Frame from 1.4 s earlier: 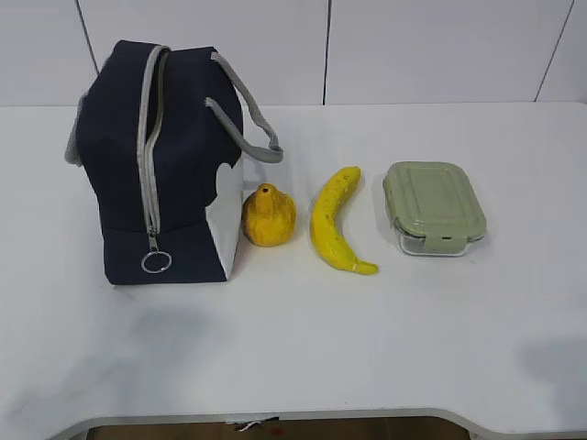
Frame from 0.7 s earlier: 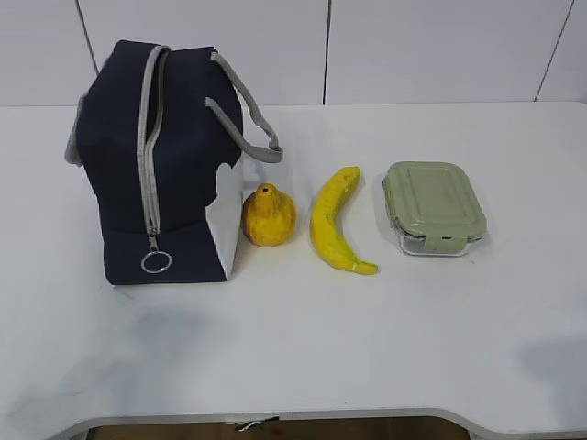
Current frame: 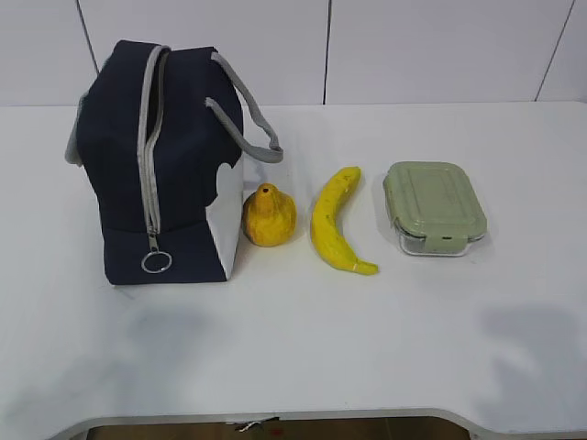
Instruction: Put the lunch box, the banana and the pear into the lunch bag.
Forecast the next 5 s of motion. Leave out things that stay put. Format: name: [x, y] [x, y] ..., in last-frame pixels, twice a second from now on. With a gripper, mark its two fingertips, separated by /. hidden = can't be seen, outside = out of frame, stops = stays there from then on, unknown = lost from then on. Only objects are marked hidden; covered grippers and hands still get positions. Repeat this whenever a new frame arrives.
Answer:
robot's right gripper: outside outside outside [505, 200]/[540, 202] [529, 123]/[550, 145] [529, 147]/[551, 168] [514, 158]/[540, 182] [500, 177]/[525, 200] [484, 182]/[506, 206] [475, 175]/[494, 198] [470, 181]/[489, 204]

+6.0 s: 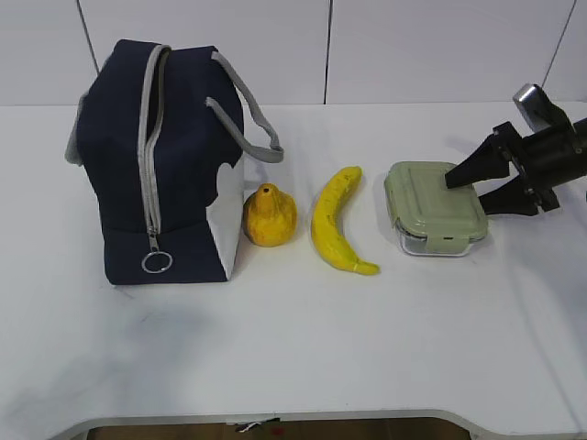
green-lidded lunch box: [436, 208] [433, 208] [432, 207] [432, 207] [432, 207] [431, 207] [430, 206] [430, 206] [430, 204] [430, 202] [419, 203]
robot's right gripper: [452, 184]/[474, 209] [450, 195]/[472, 220] [449, 195]/[469, 219] [449, 194]/[467, 216] [450, 194]/[465, 214] [450, 195]/[464, 213] [450, 194]/[464, 212] [450, 194]/[463, 211] [451, 192]/[464, 209] [454, 188]/[468, 206] [431, 190]/[445, 207]

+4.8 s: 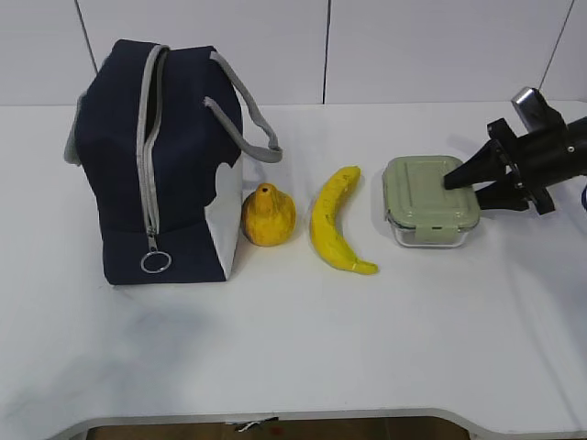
green-lidded lunch box: [430, 201] [410, 201] [416, 175] [407, 150] [393, 126] [379, 108] [364, 91] [329, 64] [257, 49] [241, 36] [234, 21]
robot's left gripper: outside outside outside outside outside outside outside outside outside outside/[13, 74] [75, 79]/[102, 72]
robot's right gripper: [450, 187]/[464, 205] [428, 187]/[443, 204] [434, 162]/[449, 179] [440, 118]/[454, 138] [417, 107]/[431, 127] [393, 96]/[406, 118] [387, 78]/[398, 103] [355, 46]/[368, 75] [285, 23]/[299, 56] [268, 4]/[282, 39] outside/[285, 24]

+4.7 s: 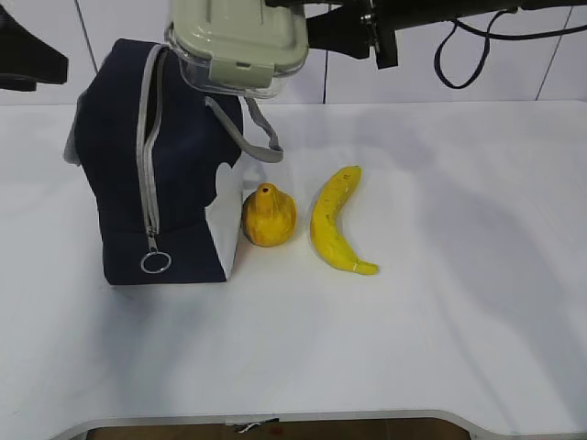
navy lunch bag: [162, 163] [162, 163] [161, 165] [150, 161] [141, 159] [150, 163] [158, 166] [165, 169] stops
green-lidded lunch box: [238, 30] [231, 14] [198, 14] [208, 51] [215, 108] [206, 123] [197, 138] [190, 150] [188, 153] [185, 158] [181, 166]
robot's left gripper: [37, 79]/[63, 73] [89, 90]/[115, 83] [110, 94]/[112, 94] [110, 65]/[112, 64] [146, 43]/[147, 42] [185, 63]/[187, 63] [192, 76]/[193, 75] [191, 73]/[192, 72] [190, 72]/[192, 71] [192, 76]/[194, 76] [191, 78]/[192, 77]
robot's right gripper: outside/[283, 33] outside/[278, 17] outside/[251, 13] [238, 30]/[255, 58] [237, 94]/[253, 117] [209, 101]/[229, 123] [203, 142]/[221, 161] [200, 148]/[218, 168] [201, 155]/[219, 175] [200, 161]/[219, 182] [199, 164]/[220, 186]

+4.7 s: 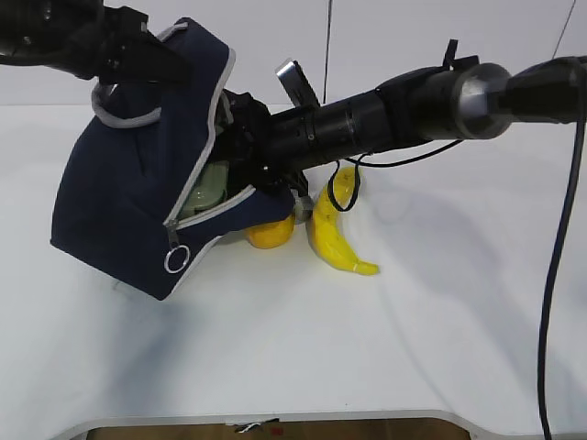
green-lidded lunch box: [184, 159] [180, 170] [175, 181] [172, 190] [175, 193] stops
robot's left gripper: [191, 77]/[193, 76] [191, 78]/[192, 78] [190, 79]/[192, 78] [190, 80]/[192, 79] [190, 80]/[192, 79] [183, 68]/[184, 68] [156, 63]/[158, 62] stops
robot's right gripper: [200, 163]/[219, 184] [197, 167]/[219, 189] [194, 168]/[217, 193] [192, 171]/[216, 199] [216, 154]/[242, 175] [244, 139]/[274, 149] [346, 167]/[381, 161] [346, 132]/[385, 133] [330, 167]/[366, 172] [323, 182]/[358, 190] [312, 185]/[347, 193]

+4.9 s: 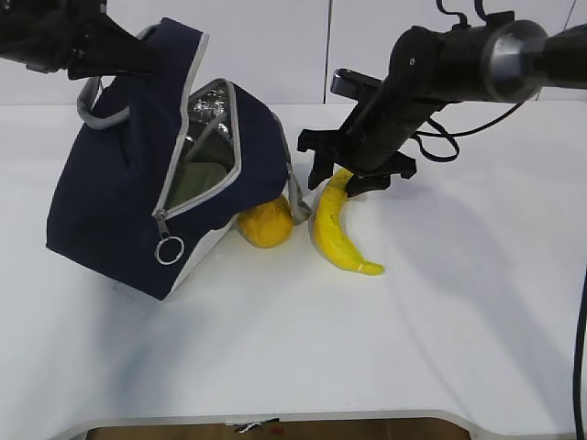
yellow banana: [338, 224] [341, 225] [344, 227] [349, 218] [317, 153] [251, 117] [219, 127] [204, 123] [196, 117] [190, 108] [186, 117]
robot's right gripper: [312, 184]/[347, 192] [315, 196]/[351, 203] [312, 206]/[346, 214] [319, 212]/[339, 216] [297, 113]/[317, 117] [218, 83]/[238, 95] [184, 94]/[204, 109] [172, 80]/[190, 98] [162, 66]/[178, 87] [159, 52]/[174, 74] [155, 60]/[169, 81]

